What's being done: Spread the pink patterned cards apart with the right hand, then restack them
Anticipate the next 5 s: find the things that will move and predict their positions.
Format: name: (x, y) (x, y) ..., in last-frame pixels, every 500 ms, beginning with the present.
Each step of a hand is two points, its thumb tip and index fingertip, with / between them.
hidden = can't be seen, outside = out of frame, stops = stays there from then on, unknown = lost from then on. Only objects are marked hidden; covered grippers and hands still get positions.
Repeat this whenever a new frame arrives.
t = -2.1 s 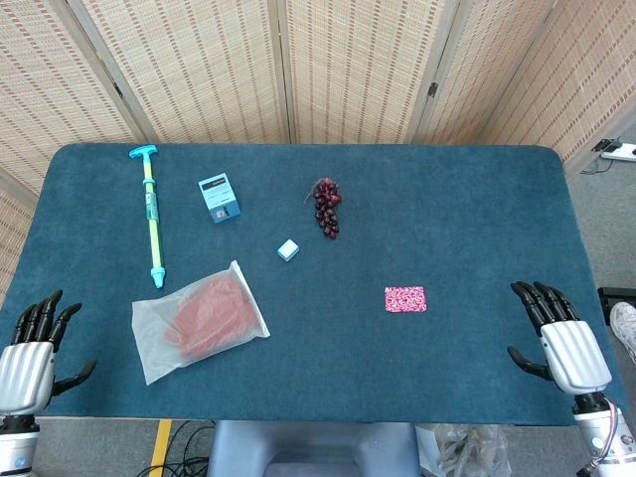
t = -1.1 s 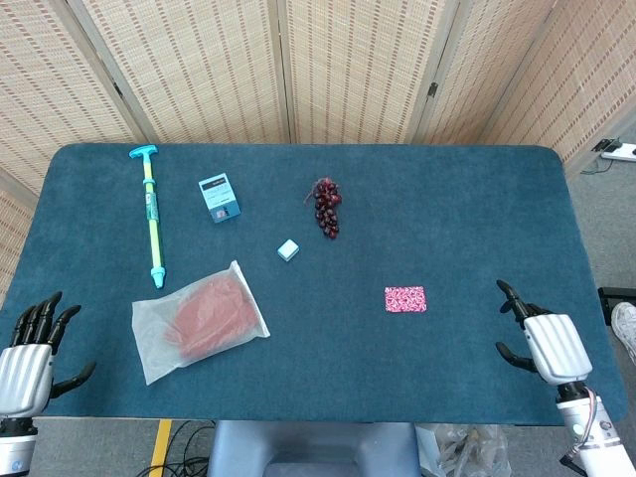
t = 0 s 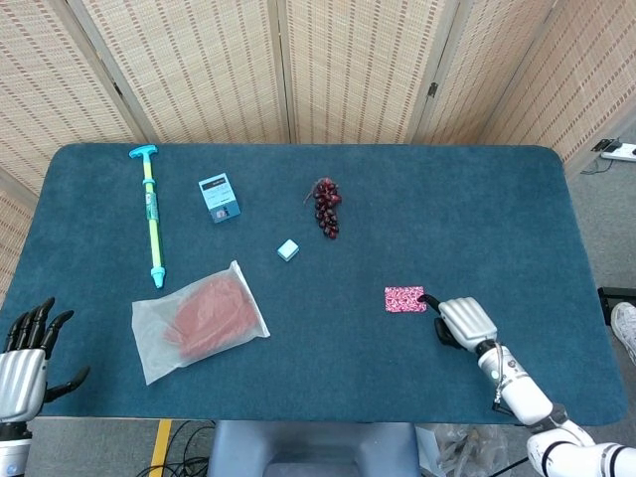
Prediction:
pink patterned card: (405, 299) (405, 299) (408, 307) (414, 327) (414, 330) stops
pink patterned card: hidden hidden (404, 299) (404, 299) (404, 299) (404, 299) (404, 299) (404, 299) (413, 300) (431, 302) (440, 303)
right robot hand: (436, 320)/(418, 299) (425, 313)/(407, 294) (424, 321)/(407, 303) (433, 340)/(415, 323) (438, 340)/(420, 322) (434, 340)/(416, 322) (430, 320)/(413, 301) (427, 318)/(411, 300) (428, 319)/(411, 301) (445, 321)/(428, 302) (451, 322)/(434, 303)

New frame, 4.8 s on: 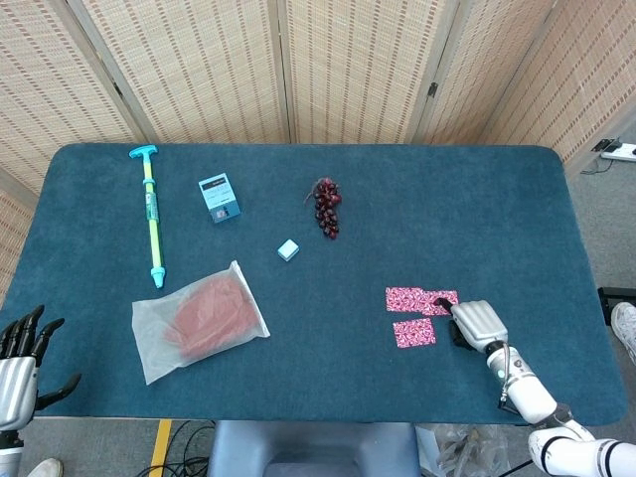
right robot hand: (452, 322)/(434, 303) (450, 322)/(433, 303) (452, 319)/(434, 300) (432, 312)/(416, 293) (428, 306)/(411, 286) (413, 318)/(410, 284) (416, 322)/(415, 284) (418, 318)/(411, 284) stops

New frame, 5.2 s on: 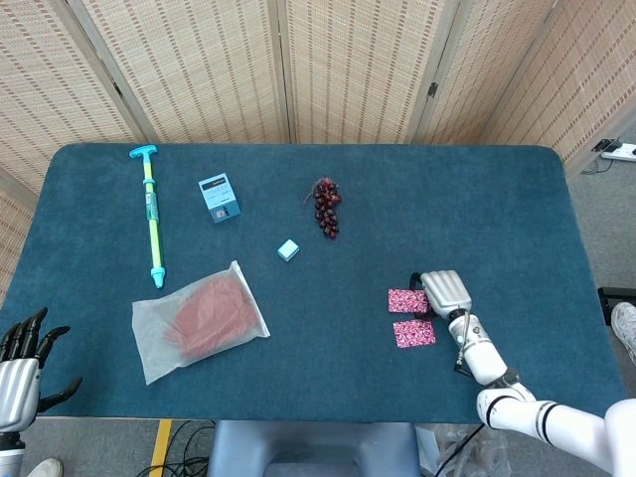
pink patterned card: (408, 301) (410, 311) (413, 331) stops
right robot hand: (414, 315)/(411, 287) (418, 321)/(412, 297) (424, 338)/(416, 314) (424, 345)/(414, 318) (424, 346)/(414, 317) (432, 338)/(424, 306) (444, 324)/(438, 293) (450, 318)/(446, 289) stops

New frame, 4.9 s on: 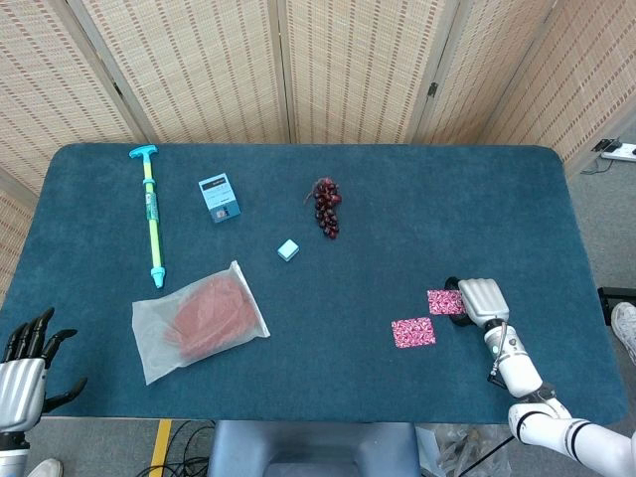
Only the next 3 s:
pink patterned card: (447, 302) (443, 304) (420, 324) (413, 334) stops
left robot hand: (86, 379)/(77, 331) (87, 378)/(78, 331) (87, 378)/(77, 331) (85, 379)/(75, 332) (85, 378)/(76, 331) (88, 375)/(78, 330) (96, 371)/(87, 324)
right robot hand: (450, 317)/(446, 288) (448, 320)/(442, 290) (428, 340)/(417, 309) (421, 347)/(409, 318) (423, 347)/(412, 317) (434, 336)/(423, 304) (467, 313)/(461, 283)

